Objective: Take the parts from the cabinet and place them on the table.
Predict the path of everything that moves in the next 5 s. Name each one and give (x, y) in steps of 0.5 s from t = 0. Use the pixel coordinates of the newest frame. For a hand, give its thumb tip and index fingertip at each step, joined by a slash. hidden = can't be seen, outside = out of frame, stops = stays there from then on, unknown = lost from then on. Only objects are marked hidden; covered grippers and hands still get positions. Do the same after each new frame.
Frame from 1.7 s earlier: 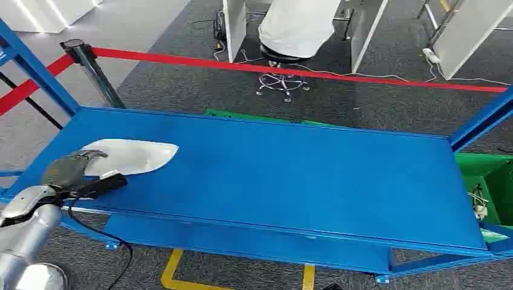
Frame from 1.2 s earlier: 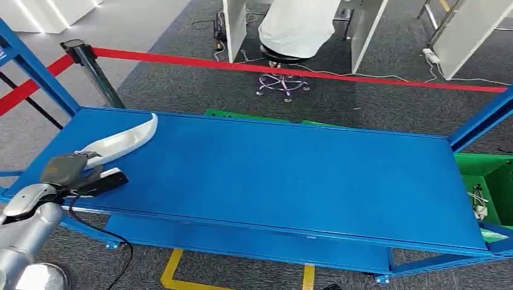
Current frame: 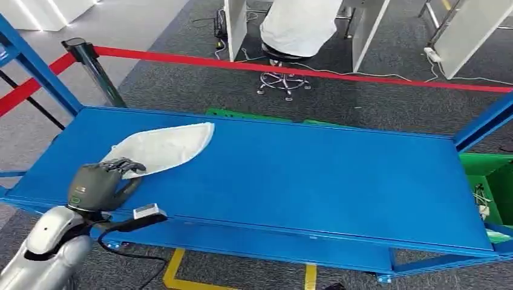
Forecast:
white plastic mirror cover: (159, 149) (171, 163) (185, 175) (196, 179) (199, 178) (201, 177) (203, 177) (205, 177) (205, 177) (207, 178) (209, 181)
five-fingered robot hand: (140, 175)/(146, 168) (150, 189)/(156, 181) (161, 202)/(168, 192) (173, 207)/(180, 197) (176, 207)/(183, 196) (178, 205)/(185, 195) (180, 205)/(187, 195) (182, 204)/(188, 195) (182, 204)/(189, 196) (183, 206)/(190, 197) (185, 208)/(192, 199)

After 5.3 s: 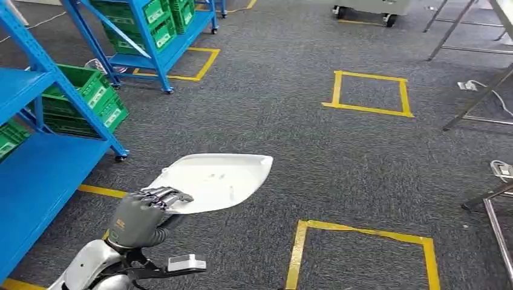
white plastic mirror cover: (211, 182) (214, 183) (216, 183) (216, 185) (216, 185) (228, 178) (232, 167) (226, 157) (216, 148) (210, 143) (210, 140)
five-fingered robot hand: (186, 209)/(193, 199) (188, 209)/(196, 200) (190, 209)/(197, 200) (189, 211)/(196, 202) (189, 211)/(196, 202) (200, 204)/(208, 195) (205, 196)/(212, 186) (201, 187)/(208, 177) (193, 179)/(199, 170) (188, 174)/(193, 166) (189, 172)/(194, 164)
human hand on the right: outside outside outside outside outside outside (506, 39)/(501, 47) (485, 30)/(479, 40) (474, 33)/(468, 42) (482, 38)/(475, 48) (483, 50)/(476, 59)

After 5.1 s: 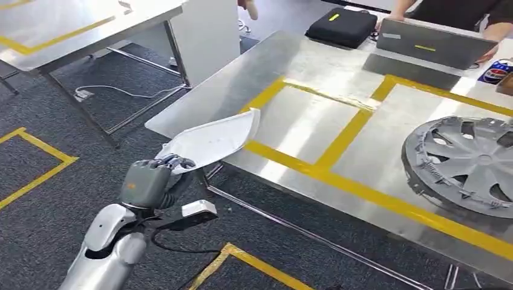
white plastic mirror cover: (211, 139) (210, 139) (212, 138) (207, 125) (178, 114) (156, 123) (152, 129) (156, 136) (157, 146) (155, 153) (162, 161)
five-fingered robot hand: (190, 171)/(195, 164) (189, 171)/(195, 164) (191, 169)/(196, 162) (188, 153)/(192, 145) (162, 137)/(165, 128) (143, 144)/(145, 135) (139, 149)/(142, 139) (141, 155)/(144, 146) (137, 165)/(142, 157) (129, 172)/(137, 152) (135, 178)/(143, 141)
human hand on the left: (404, 20)/(394, 22) (345, 22)/(333, 25) (298, 28)/(287, 32) (264, 32)/(251, 37) (253, 32)/(239, 38) (253, 32)/(240, 38) (236, 30)/(224, 34) (214, 28)/(203, 29) stops
human hand on the right: (483, 52)/(476, 62) (422, 38)/(419, 50) (375, 42)/(377, 54) (341, 46)/(345, 57) (331, 48)/(333, 59) (332, 48)/(335, 59) (330, 48)/(333, 59) (330, 48)/(333, 59) (330, 48)/(332, 59) (330, 48)/(333, 59) (325, 44)/(331, 52)

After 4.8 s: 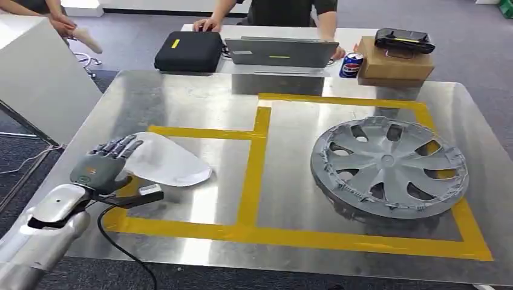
white plastic mirror cover: (163, 160) (160, 161) (157, 158) (152, 151) (147, 137) (169, 119) (185, 103) (211, 89) (266, 74) (330, 66) (391, 63)
five-fingered robot hand: (131, 178)/(143, 142) (141, 179)/(143, 139) (132, 184)/(111, 140) (83, 186)/(63, 140) outside outside outside outside outside outside outside
human hand on the left: (216, 30)/(205, 30) (216, 30)/(206, 30) (217, 30)/(207, 30) (215, 29)/(205, 29) (212, 23)/(202, 25) (243, 20)/(234, 24) (249, 22)/(241, 25) (275, 20)/(267, 23) outside outside outside
human hand on the right: (330, 48)/(333, 59) (317, 37)/(326, 42) (311, 37)/(324, 41) (307, 34)/(320, 39) (297, 27)/(309, 31) (308, 21)/(319, 26) (322, 24)/(328, 31) (352, 23)/(354, 32) (416, 21)/(413, 31) outside outside

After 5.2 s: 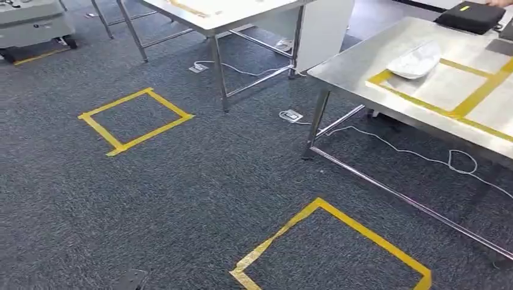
white plastic mirror cover: (415, 62) (472, 65) hidden hidden hidden hidden hidden hidden hidden hidden hidden

